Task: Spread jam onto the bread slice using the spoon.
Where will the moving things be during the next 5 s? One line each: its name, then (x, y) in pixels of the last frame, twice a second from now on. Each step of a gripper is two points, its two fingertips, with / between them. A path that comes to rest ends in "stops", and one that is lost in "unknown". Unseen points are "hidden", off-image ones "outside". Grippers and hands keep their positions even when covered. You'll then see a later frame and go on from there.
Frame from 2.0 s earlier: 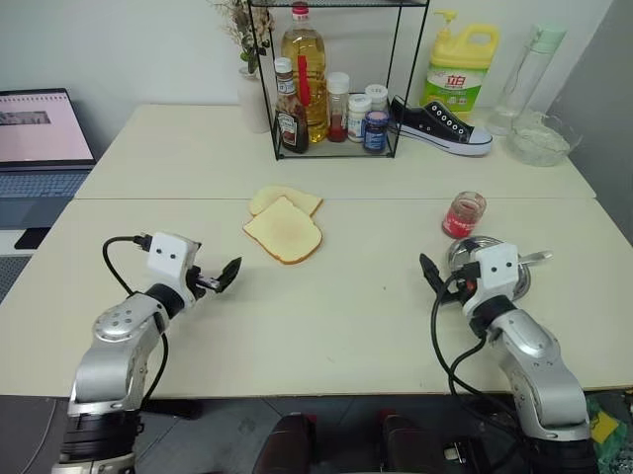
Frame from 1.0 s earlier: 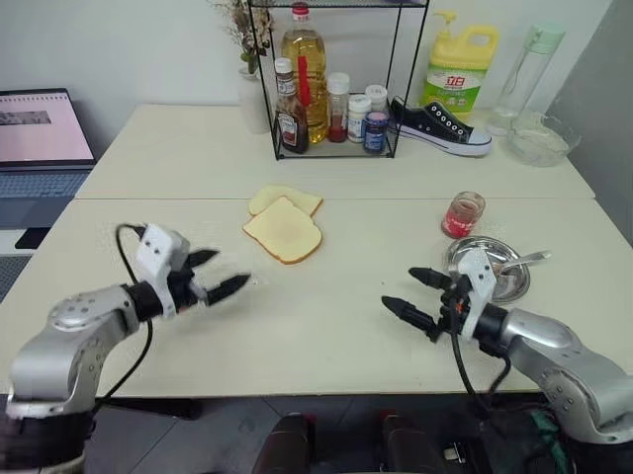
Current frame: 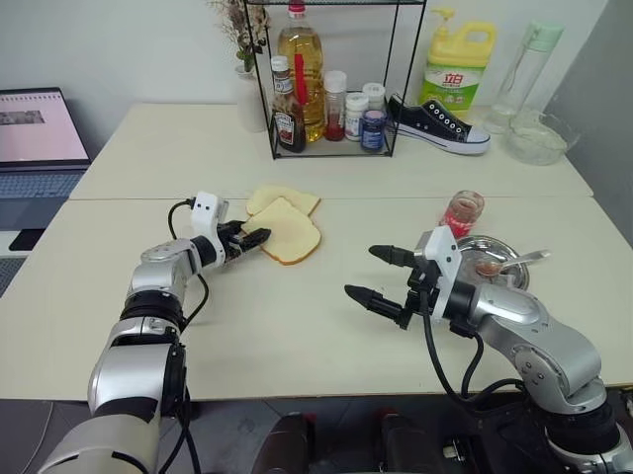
white bread slice: (283, 230) (288, 230) (321, 212) (339, 293) (330, 293) stops
metal spoon: (510, 263) (510, 263) (510, 263) (510, 263) (510, 263) (510, 263) (510, 263) (512, 262) (515, 260) (518, 258) (517, 247)
left gripper: (271, 231)/(247, 222) (260, 223)/(257, 225) (304, 197)/(300, 195) (320, 264)/(315, 260) (324, 262)/(318, 254) (368, 251)/(355, 228) (411, 240)/(392, 202) (427, 235)/(406, 191) (421, 237)/(399, 192) (415, 238)/(392, 193) (409, 241)/(388, 198)
right gripper: (344, 286)/(368, 249) (343, 279)/(369, 243) (381, 282)/(405, 244) (383, 310)/(401, 266) (392, 317)/(408, 276) (456, 294)/(467, 271) (519, 271)/(526, 265) (540, 254)/(544, 257) (536, 246)/(540, 250) (533, 239)/(535, 243) (536, 219)/(540, 226)

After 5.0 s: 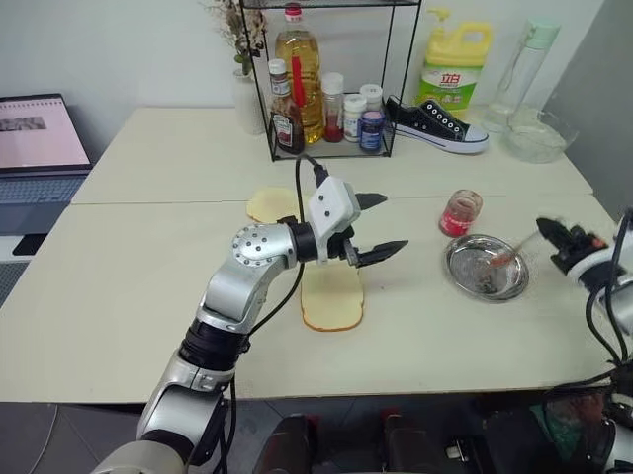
metal spoon: (517, 247) (501, 161) (477, 182) (466, 195) (471, 196) (482, 182) (490, 164) (483, 139) (359, 214) (326, 252) (324, 267)
left gripper: (409, 241)/(388, 198) (407, 232)/(386, 192) (405, 229)/(382, 189) (405, 229)/(383, 188) (404, 229)/(382, 188) (395, 231)/(374, 189) (380, 233)/(360, 192) (356, 244)/(335, 205) (298, 320)/(273, 283) (288, 335)/(260, 299) (290, 327)/(262, 291)
right gripper: (536, 219)/(540, 226) (514, 127)/(516, 136) (480, 153)/(483, 160) (462, 170)/(467, 175) (473, 172)/(477, 178) (495, 157)/(497, 165) (511, 137)/(512, 145) (512, 107)/(513, 117) (350, 181)/(353, 186) (303, 232)/(302, 238) (300, 250)/(298, 256)

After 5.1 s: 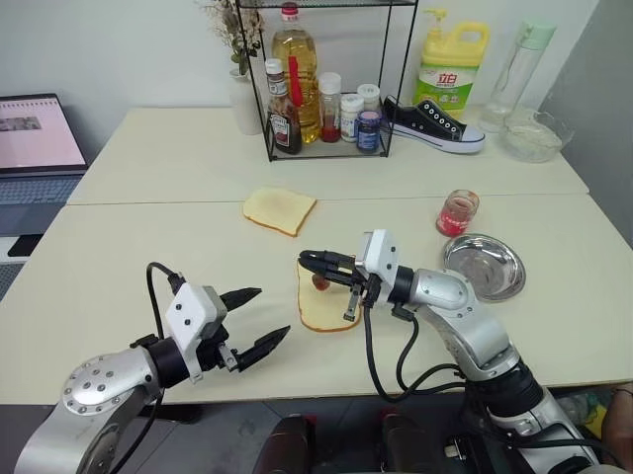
metal spoon: (323, 271) (320, 274) (326, 271) (331, 265) (331, 270) (330, 276) (325, 282) (330, 259) (328, 278) (333, 275) (338, 262)
left gripper: (291, 325)/(262, 289) (293, 324)/(263, 289) (296, 315)/(266, 280) (296, 311)/(267, 276) (298, 313)/(270, 277) (298, 314)/(271, 278) (298, 314)/(270, 278) (298, 317)/(270, 281) stops
right gripper: (300, 254)/(298, 260) (297, 255)/(295, 262) (302, 253)/(301, 260) (308, 249)/(307, 256) (308, 254)/(307, 260) (308, 260)/(306, 266) (303, 265)/(301, 272) (323, 224)/(322, 229) (322, 245)/(323, 249) (329, 244)/(330, 247) (335, 231)/(336, 235)

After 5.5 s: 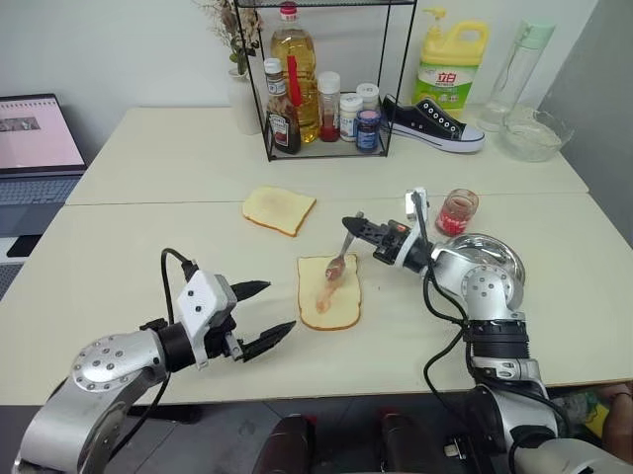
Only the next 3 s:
metal spoon: (343, 250) (407, 222) (498, 229) (499, 252) (507, 261) (505, 262) (501, 261)
left gripper: (297, 321)/(272, 283) (325, 280)/(311, 236) (392, 270)/(384, 225) (405, 281)/(401, 236) (408, 278)/(404, 233) (382, 263)/(376, 221) (343, 250)/(335, 211)
right gripper: (342, 219)/(343, 223) (409, 189)/(411, 193) (512, 200)/(512, 207) (519, 230)/(518, 238) (535, 242)/(530, 254) (540, 239)/(548, 248) (529, 241)/(573, 230)

